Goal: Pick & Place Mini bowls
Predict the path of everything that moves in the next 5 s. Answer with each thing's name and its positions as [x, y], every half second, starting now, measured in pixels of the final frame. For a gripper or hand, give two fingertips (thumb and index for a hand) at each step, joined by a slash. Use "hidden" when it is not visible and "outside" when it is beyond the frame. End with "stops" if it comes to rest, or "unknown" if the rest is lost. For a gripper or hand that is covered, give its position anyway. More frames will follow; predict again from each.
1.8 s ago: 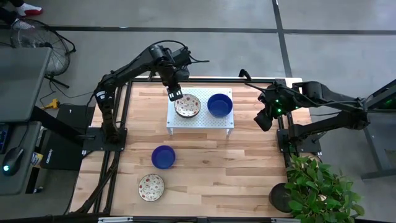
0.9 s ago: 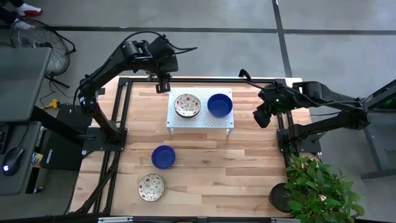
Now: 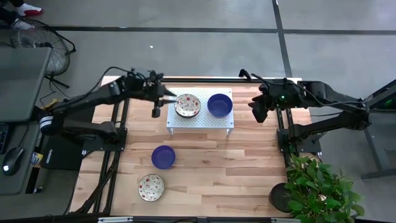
blue mini bowl: [163, 157] [163, 157] [163, 157] [163, 157] [163, 157] [163, 157] [164, 157] [167, 159] [170, 163] [174, 164] [179, 163]
robot's left gripper: [177, 97]/[177, 101] [180, 106]/[179, 110] [181, 101]/[181, 106] [173, 109]/[172, 114] [154, 126]/[155, 130] [151, 144]/[153, 148] [151, 151]/[153, 154] [155, 154]/[158, 156] [161, 156]/[164, 158] [163, 159]/[163, 159] [171, 159]/[171, 159]
robot's right gripper: [248, 105]/[251, 101] [248, 105]/[251, 101] [248, 105]/[251, 101] [247, 106]/[250, 102] [247, 108]/[250, 104] [247, 111]/[249, 106] [247, 114]/[249, 109] [247, 115]/[249, 110] [247, 115]/[249, 110] [248, 115]/[249, 110] [250, 121]/[250, 116]

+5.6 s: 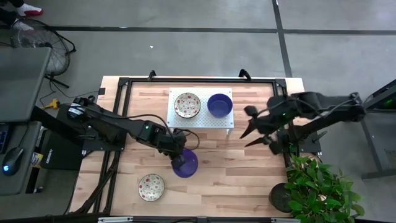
blue mini bowl: [184, 163] [192, 154] [193, 152] [194, 154] [194, 155] [195, 156] [196, 160] [192, 160] [187, 159] [209, 154] [213, 152]
robot's left gripper: [181, 153]/[181, 153] [189, 143]/[189, 143] [191, 136]/[191, 136] [191, 142]/[191, 142] [194, 140]/[194, 140] [193, 147]/[193, 147] [194, 149]/[194, 149] [193, 149]/[193, 149] [191, 146]/[191, 146] [206, 141]/[206, 141] [210, 142]/[210, 142]
robot's right gripper: [245, 146]/[241, 139] [224, 160]/[220, 154] [215, 147]/[216, 142] [216, 165]/[214, 159] [212, 165]/[209, 158] [212, 162]/[209, 156] [224, 169]/[219, 165] [228, 163]/[223, 161] [226, 161]/[221, 160] [223, 169]/[218, 165] [225, 168]/[220, 164]

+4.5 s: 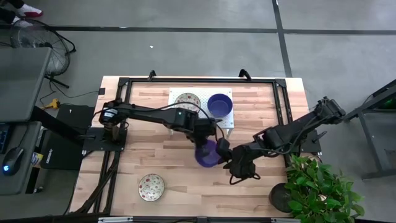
blue mini bowl: [209, 154] [213, 152] [217, 148] [221, 142] [223, 141] [223, 142] [225, 143] [226, 141] [228, 142] [229, 143] [224, 132]
robot's left gripper: [206, 141]/[206, 141] [210, 142]/[210, 142] [212, 137]/[212, 137] [218, 132]/[218, 132] [219, 131]/[219, 131] [219, 132]/[219, 132] [219, 134]/[220, 137] [216, 133]/[217, 139] [208, 128]/[209, 135] [190, 125]/[190, 133] [189, 123]/[187, 131]
robot's right gripper: [223, 169]/[218, 165] [225, 168]/[220, 164] [221, 164]/[217, 160] [225, 160]/[222, 154] [229, 155]/[226, 150] [229, 154]/[229, 154] [229, 155]/[229, 155] [230, 154]/[230, 154] [229, 156]/[229, 156] [229, 157]/[229, 157] [224, 151]/[224, 151]

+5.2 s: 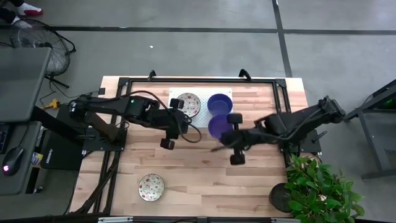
blue mini bowl: [222, 127] [221, 105] [218, 96] [218, 97] [219, 99] [220, 101] [220, 102] stops
robot's left gripper: [187, 121]/[185, 129] [178, 127]/[177, 135] [165, 125]/[164, 132] [163, 126]/[161, 133] [163, 127]/[161, 135] [163, 129]/[161, 136] stops
robot's right gripper: [220, 142]/[220, 142] [217, 117]/[217, 117] [211, 106]/[211, 106] [210, 106]/[210, 106] [211, 107]/[211, 106] [211, 109]/[211, 109] [210, 109]/[210, 109] [209, 111]/[211, 108] [209, 108]/[213, 103] [214, 104]/[217, 100] [220, 106]/[220, 106]

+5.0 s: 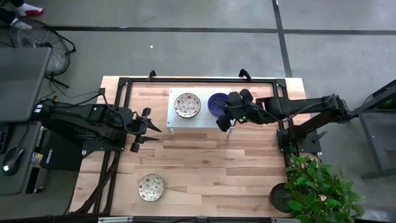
passerby's hand: outside [359, 73]/[364, 69] [309, 63]/[311, 68] [260, 9]/[264, 12] [207, 41]/[212, 48] [162, 24]/[167, 32] outside [110, 12]/[116, 19] outside outside outside
robot's right gripper: [220, 106]/[220, 106] [221, 107]/[221, 107] [225, 110]/[225, 110] [222, 114]/[222, 114] [222, 109]/[222, 109] [221, 110]/[221, 110] [226, 105]/[226, 105] [227, 114]/[227, 114] [239, 114]/[239, 114] [250, 115]/[250, 115] [248, 115]/[248, 115]

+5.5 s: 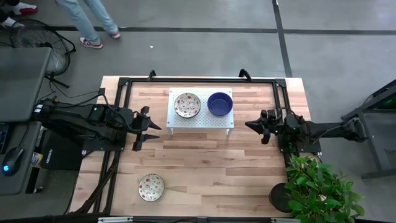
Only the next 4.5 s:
robot's left gripper: [161, 129]/[160, 136] [160, 131]/[159, 138] [161, 131]/[159, 138] [161, 129]/[160, 137] [159, 134]/[158, 141] [158, 150]/[157, 156] [149, 165]/[151, 170] [142, 176]/[145, 181] [143, 179]/[146, 185] [144, 181]/[145, 184]
robot's right gripper: [245, 124]/[245, 124] [244, 130]/[244, 130] stops

